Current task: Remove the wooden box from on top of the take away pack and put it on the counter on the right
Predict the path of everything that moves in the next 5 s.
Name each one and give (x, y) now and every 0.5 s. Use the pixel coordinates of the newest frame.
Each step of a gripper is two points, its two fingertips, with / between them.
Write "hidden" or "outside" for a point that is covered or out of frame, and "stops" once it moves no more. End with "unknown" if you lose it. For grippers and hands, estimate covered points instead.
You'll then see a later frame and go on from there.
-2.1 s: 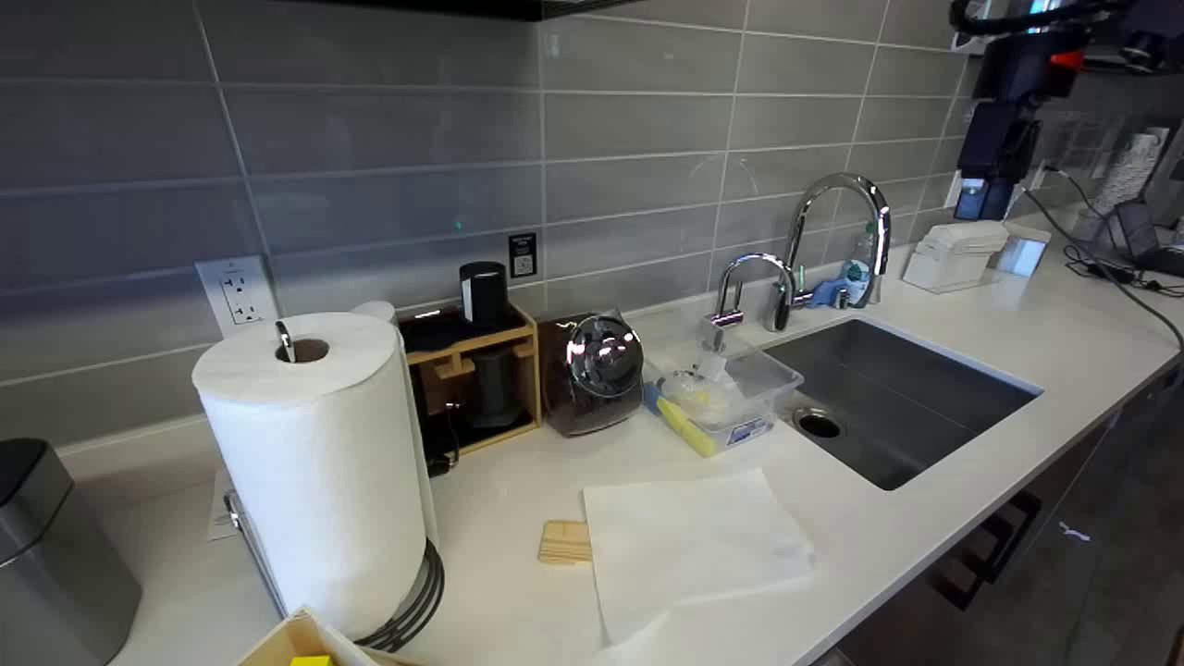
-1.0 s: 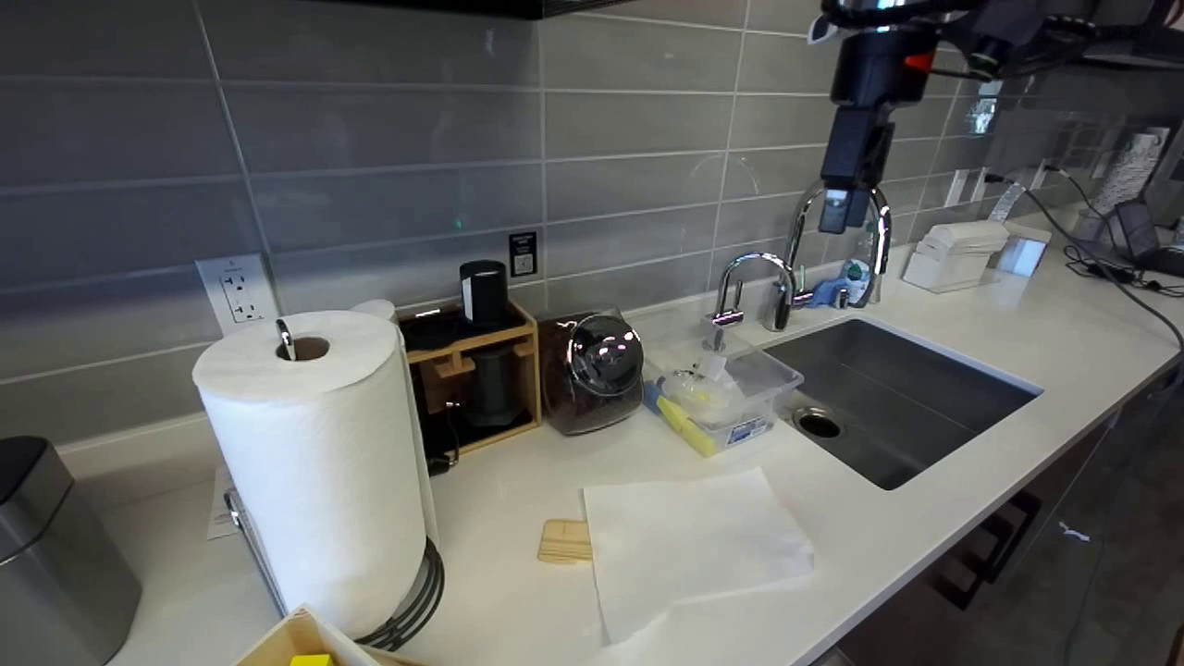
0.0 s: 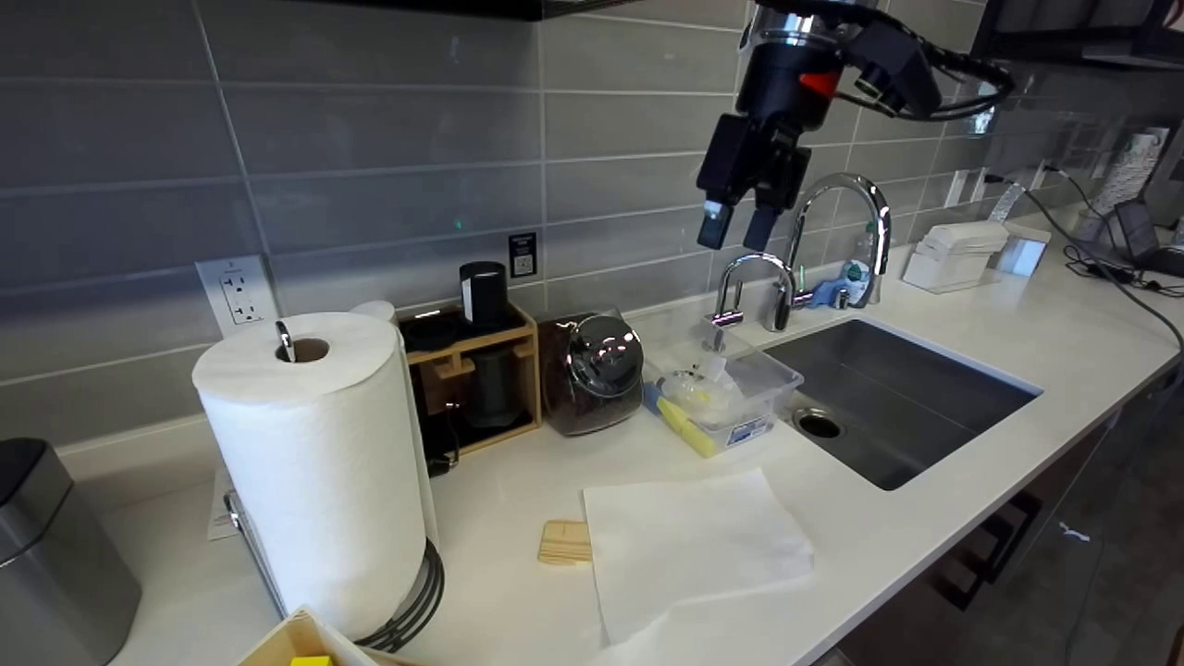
wooden box with colored blocks: (311, 651) (311, 651) (311, 651) (311, 651) (311, 651) (311, 651) (311, 651) (311, 651) (302, 654) (265, 656) (240, 655)
gripper: (754, 249)/(714, 248) (695, 313)/(628, 307) (644, 377)/(571, 381) (555, 437)/(473, 447) (543, 436)/(460, 448) (492, 502)/(398, 539) (442, 578)/(338, 629) (413, 611)/(310, 660) (371, 658)/outside outside outside

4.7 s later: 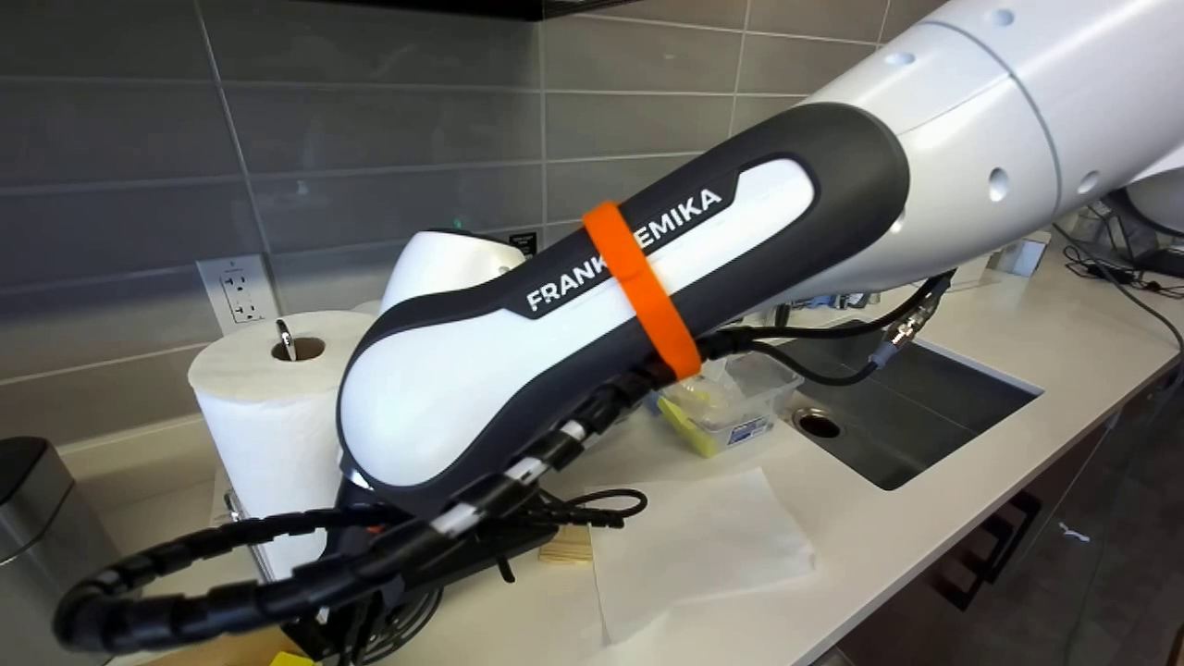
wooden box with colored blocks: (250, 657) (236, 654) (280, 649) (370, 646) (462, 633) (566, 588) (599, 509) (579, 468) (570, 470) (549, 469) (532, 472)
gripper: outside outside (418, 647)/(409, 651) (502, 631)/(494, 634) (524, 622)/(517, 625) (646, 544)/(640, 546) (670, 454)/(665, 456) (630, 442)/(626, 443) (623, 441)/(618, 443) (600, 437)/(596, 438) (577, 441)/(573, 442)

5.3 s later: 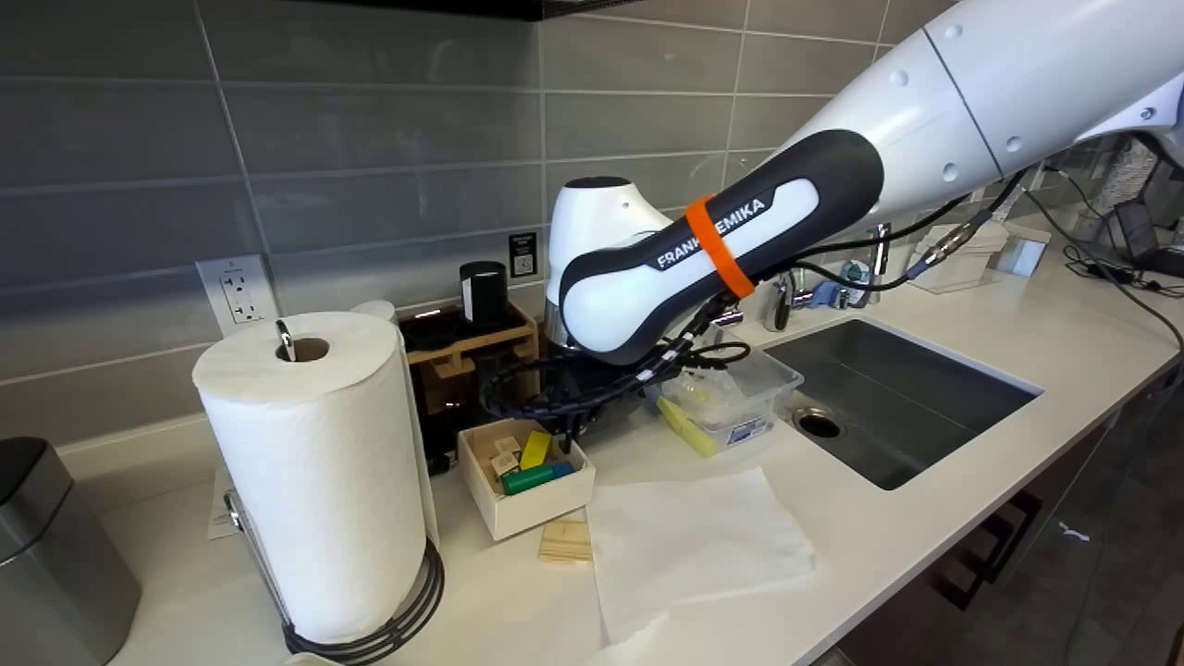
wooden box with colored blocks: (525, 477) (517, 488) (511, 491) (508, 488) (507, 488) (507, 482) (509, 473) (510, 479) (511, 484) (515, 501) (511, 501)
gripper: (571, 447)/(567, 448) (561, 456)/(558, 457) (555, 458)/(551, 459) (551, 457)/(548, 458) (551, 456)/(547, 458) (550, 448)/(546, 450) (554, 445)/(551, 446) (554, 450)/(550, 452) (555, 454)/(552, 455) (559, 469)/(555, 471) (554, 469)/(551, 470)

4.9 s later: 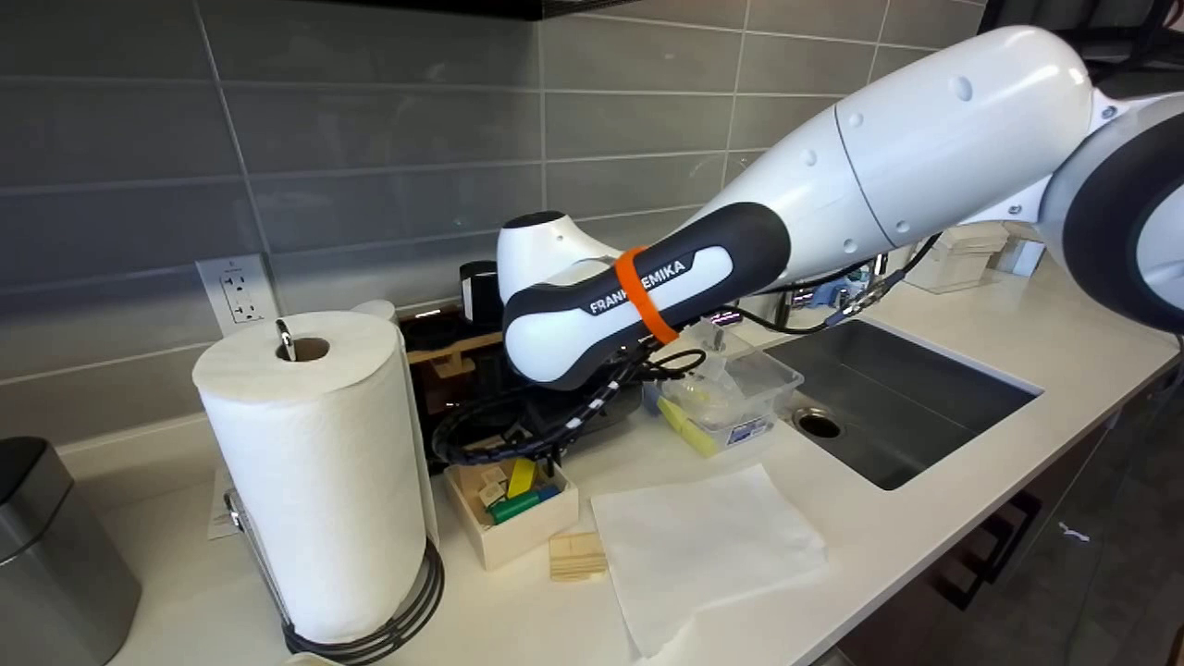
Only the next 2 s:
gripper: (555, 469)/(552, 471) (559, 469)/(548, 475) (559, 440)/(518, 458) (517, 362)/(461, 377) (526, 342)/(468, 357)

